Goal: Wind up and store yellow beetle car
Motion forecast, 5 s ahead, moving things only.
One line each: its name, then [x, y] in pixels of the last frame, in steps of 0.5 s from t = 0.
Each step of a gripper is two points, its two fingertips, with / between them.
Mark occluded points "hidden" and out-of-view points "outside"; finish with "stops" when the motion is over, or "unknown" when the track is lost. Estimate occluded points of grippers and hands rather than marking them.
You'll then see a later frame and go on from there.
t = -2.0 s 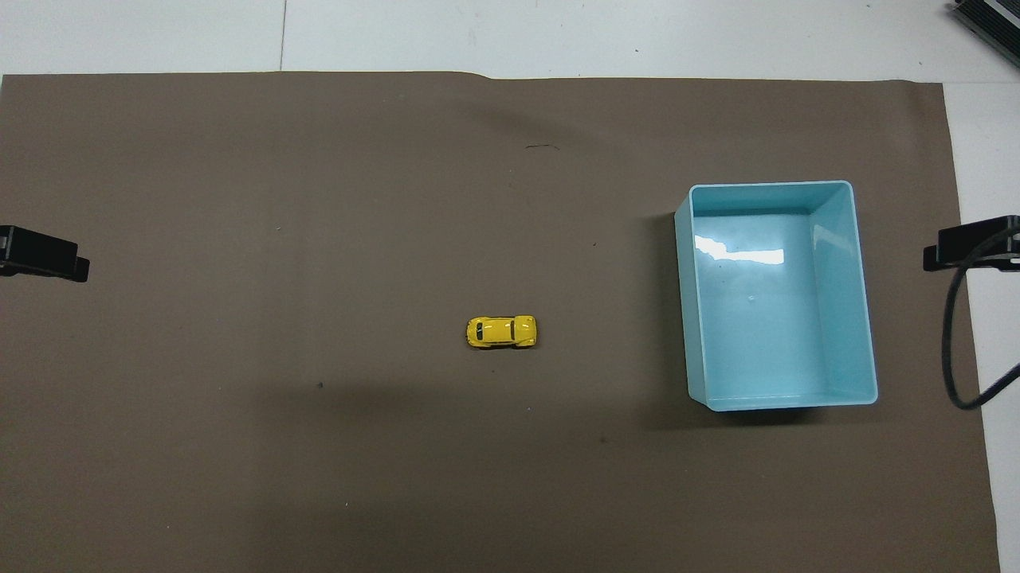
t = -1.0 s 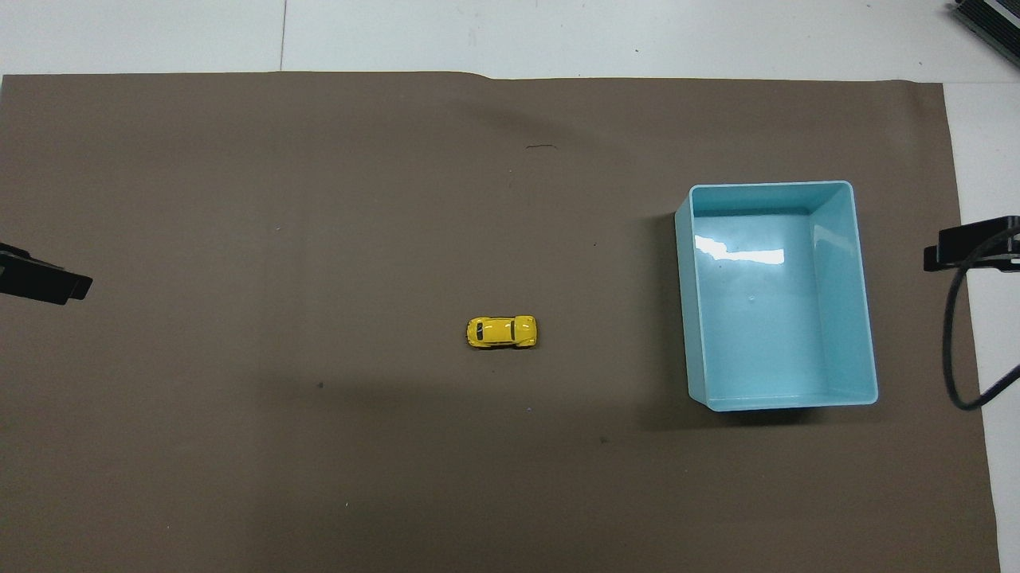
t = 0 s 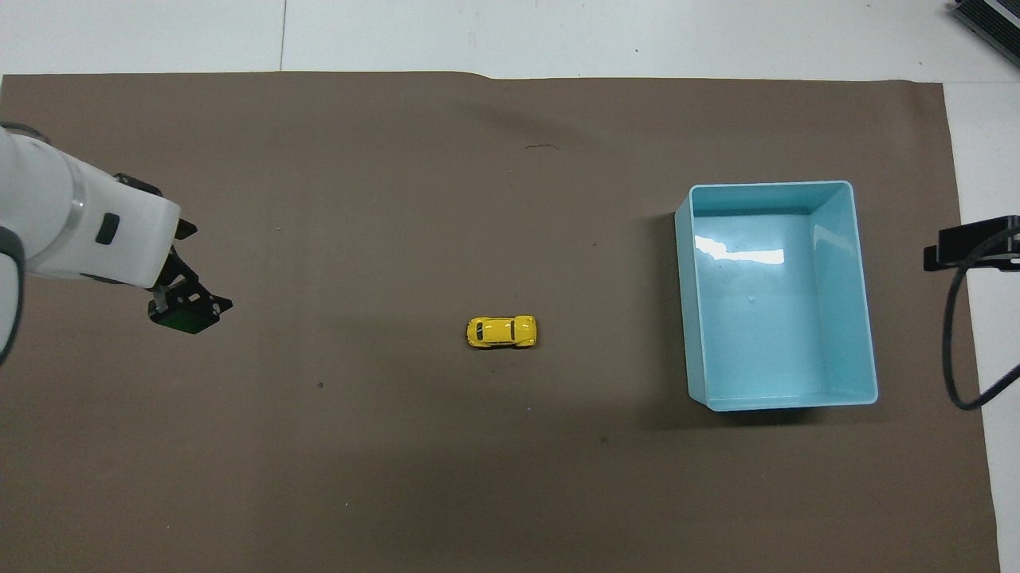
yellow toy beetle car: [502, 331] [502, 331] [502, 331] [502, 331] [502, 331] [502, 331] hidden hidden [451, 320] [411, 313] [376, 307]
robot's left gripper: [220, 303]/[186, 234] [322, 296]/[309, 227] [425, 304]/[421, 241] [481, 337]/[475, 276] [513, 366]/[504, 311] [514, 366]/[504, 314] [504, 340]/[498, 314] [490, 338]/[486, 311] [452, 333]/[449, 306] [413, 326]/[410, 300] [378, 319]/[377, 293]

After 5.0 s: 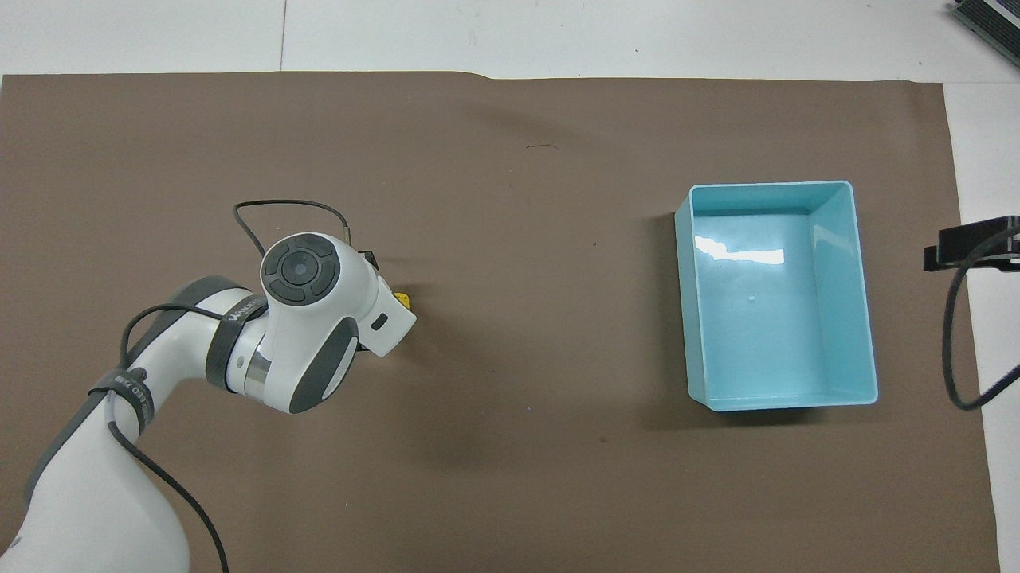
yellow toy beetle car: [376, 307] [347, 304] [362, 306] [545, 308] [638, 307] [649, 307] stops
robot's left gripper: [378, 319]/[377, 293] [349, 314]/[348, 288] [345, 322]/[345, 279] [318, 303]/[296, 244] [234, 249]/[170, 216] [141, 238]/[56, 231] [111, 242]/[19, 238] stops
robot's right gripper: outside/[935, 256] outside/[935, 256] outside/[935, 256] outside/[935, 256] outside/[933, 257] outside/[931, 267] [946, 259]/[873, 312] [842, 258]/[816, 340] [728, 267]/[729, 340] [693, 272]/[698, 337] [673, 276]/[679, 335]

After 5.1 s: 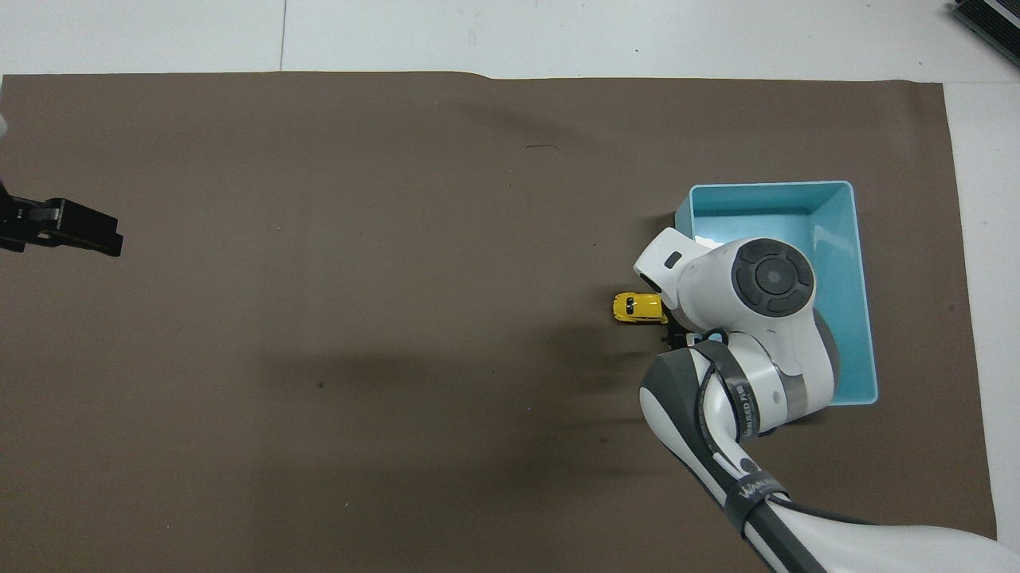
yellow toy beetle car: [649, 307] [649, 307] [638, 306] [655, 291] [702, 277] [755, 281] [767, 299] [758, 307] [751, 306] stops
robot's right gripper: [664, 276]/[670, 334] [648, 284]/[654, 333] [646, 293]/[649, 319] [627, 276]/[629, 304] [708, 256]/[710, 286] [760, 264]/[763, 293] [769, 283]/[773, 311] [760, 293]/[763, 319] [757, 287]/[763, 326] [768, 251]/[770, 311] [808, 221]/[785, 283]

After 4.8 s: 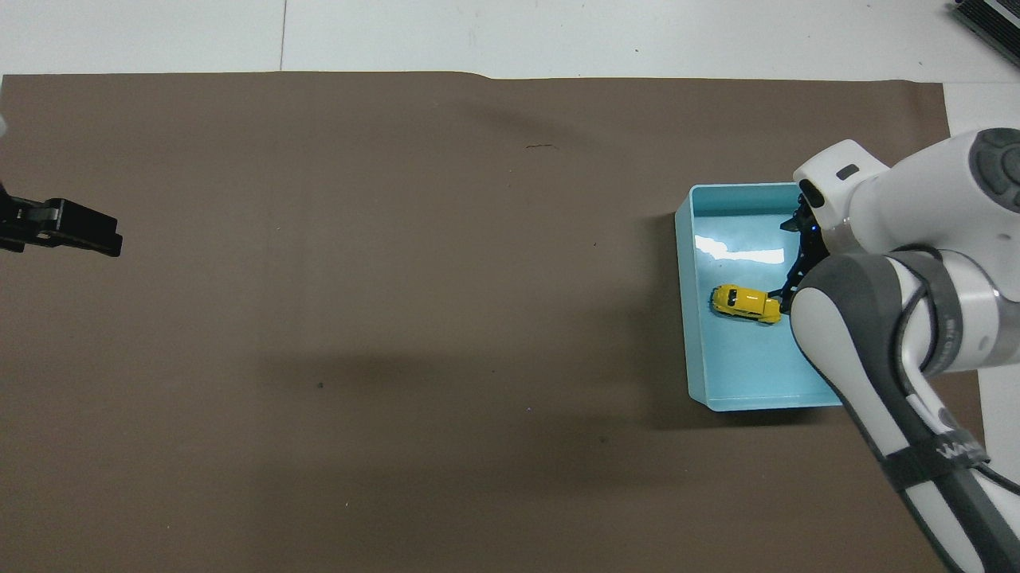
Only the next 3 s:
robot's right gripper: [786, 231]/[777, 294] [850, 204]/[805, 262] [891, 190]/[813, 213] [951, 229]/[868, 230] [985, 232]/[895, 226] stops

